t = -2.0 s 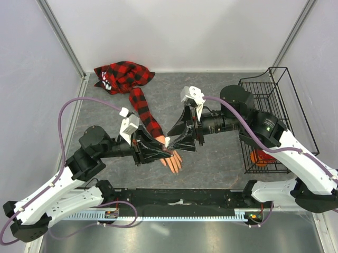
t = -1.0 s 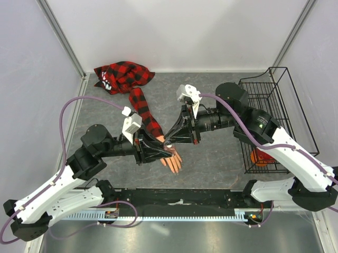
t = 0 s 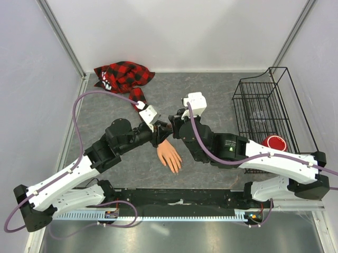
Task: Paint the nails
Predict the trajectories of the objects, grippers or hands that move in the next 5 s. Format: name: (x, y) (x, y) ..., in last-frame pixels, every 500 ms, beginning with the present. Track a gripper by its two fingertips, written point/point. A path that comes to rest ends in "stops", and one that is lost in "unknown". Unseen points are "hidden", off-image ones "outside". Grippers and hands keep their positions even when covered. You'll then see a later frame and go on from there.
nail polish bottle with white cap: (170, 125) (168, 126) (165, 140) (165, 147) (165, 150) (165, 133) (171, 124) (168, 137) (166, 149) (167, 154) (168, 154)
robot's left gripper: (172, 125)/(174, 127) (170, 127)/(172, 129) (168, 143)/(169, 146) (168, 152)/(168, 155) (168, 154)/(168, 157) (167, 137)/(168, 139) (176, 121)/(177, 123) (168, 134)/(169, 136) (169, 156)/(169, 159) stops
robot's right gripper: (173, 117)/(173, 117) (161, 126)/(178, 118) (171, 141)/(178, 125) (164, 149)/(165, 134) (162, 145)/(162, 137) (162, 128)/(162, 128) (175, 114)/(177, 113) (169, 133)/(183, 121) (169, 151)/(171, 136) (166, 155)/(165, 141) (164, 148)/(163, 146)

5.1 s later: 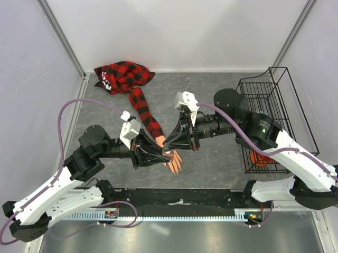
nail polish bottle with white cap: (168, 154) (166, 124) hidden (169, 150) (169, 153) (170, 153) (166, 132) hidden (167, 142) (170, 155) (168, 146)
robot's left gripper: (170, 155)/(170, 158) (168, 121)/(170, 123) (170, 128)/(172, 130) (171, 152)/(171, 155) (171, 158)/(171, 160) (171, 155)/(171, 158) (165, 129)/(167, 131) (167, 127)/(168, 129) (171, 151)/(172, 154) (171, 158)/(171, 161) (170, 149)/(170, 152)
robot's right gripper: (163, 145)/(163, 145) (165, 114)/(165, 114) (159, 124)/(171, 116) (164, 133)/(171, 117) (165, 151)/(165, 140) (164, 145)/(164, 145) (161, 121)/(161, 121) (166, 128)/(176, 122) (170, 137)/(177, 124) (166, 154)/(166, 142) (164, 140)/(164, 140)

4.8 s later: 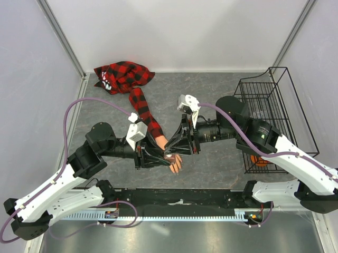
nail polish bottle with white cap: (170, 157) (166, 132) (170, 134) (169, 150) (170, 158) hidden (167, 134) (168, 147) (170, 155) (169, 148) (168, 133)
robot's left gripper: (171, 159)/(171, 162) (169, 133)/(170, 135) (174, 134)/(175, 136) (171, 155)/(171, 157) (172, 161)/(171, 164) (170, 139)/(171, 141) (171, 136)/(172, 138) (171, 152)/(171, 154) (171, 160)/(171, 163) (171, 157)/(171, 159) (174, 134)/(176, 136)
robot's right gripper: (165, 150)/(165, 147) (165, 125)/(165, 125) (167, 130)/(178, 124) (167, 151)/(172, 138) (165, 158)/(166, 149) (164, 131)/(164, 131) (164, 129)/(177, 121) (162, 147)/(169, 134) (163, 152)/(163, 145) (163, 146)/(163, 146) (172, 123)/(172, 123)

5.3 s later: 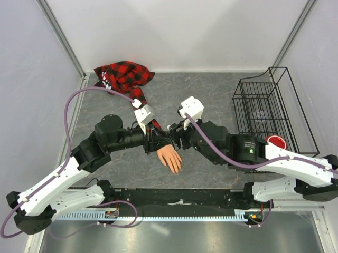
nail polish bottle with white cap: (169, 133) (170, 151) (171, 159) (171, 149) (170, 131) (181, 133) hidden hidden hidden hidden (198, 144)
robot's left gripper: (172, 137)/(173, 139) (173, 156)/(172, 159) (172, 164)/(171, 166) (171, 151)/(172, 153) (170, 133)/(172, 135) (157, 121)/(170, 133) (135, 122)/(152, 130) (136, 125)/(152, 133) (136, 126)/(152, 134) (134, 126)/(150, 134) (132, 125)/(148, 133)
robot's right gripper: (167, 131)/(180, 122) (167, 152)/(172, 135) (166, 156)/(166, 144) (164, 142)/(164, 142) (169, 124)/(169, 124) (184, 123)/(184, 123) (192, 138)/(192, 138) (193, 138)/(193, 138) (197, 138)/(198, 138) (197, 140)/(200, 139) (187, 125)/(205, 123)

